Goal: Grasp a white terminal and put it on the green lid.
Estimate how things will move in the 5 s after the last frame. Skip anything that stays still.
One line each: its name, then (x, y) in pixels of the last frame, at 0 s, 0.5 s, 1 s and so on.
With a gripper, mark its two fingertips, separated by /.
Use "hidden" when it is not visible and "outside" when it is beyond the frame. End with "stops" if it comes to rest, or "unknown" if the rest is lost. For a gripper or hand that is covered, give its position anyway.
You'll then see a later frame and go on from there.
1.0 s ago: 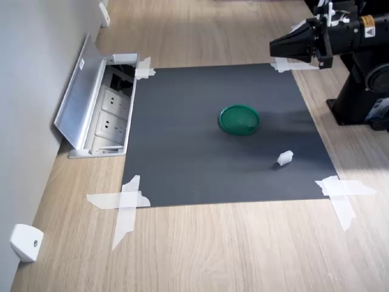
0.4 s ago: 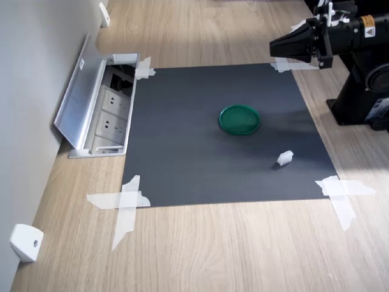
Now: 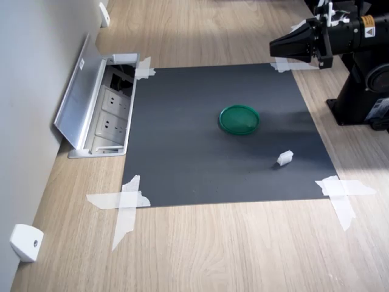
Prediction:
gripper: (272, 51)/(272, 51) (273, 50)/(273, 50) (287, 37)/(287, 37) (277, 32)/(277, 32) (280, 59)/(280, 59) (281, 70)/(278, 67) (300, 88)/(281, 73) (320, 108)/(292, 92) (304, 132)/(280, 114) (307, 142)/(284, 125) (303, 154)/(279, 136)

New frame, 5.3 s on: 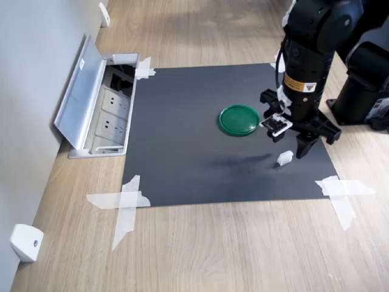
white terminal block: (285, 158) (285, 158) (284, 158) (284, 155) (275, 143) (257, 125) (240, 109) (241, 112) stops
gripper: (301, 155)/(277, 137) (296, 162)/(273, 143) (292, 158)/(280, 148) (286, 156)/(281, 152) (284, 135)/(280, 132) (261, 104)/(258, 101) (242, 109)/(240, 106) (244, 113)/(241, 108) (242, 102)/(234, 86) (226, 24)/(226, 23) (261, 58)/(261, 58)

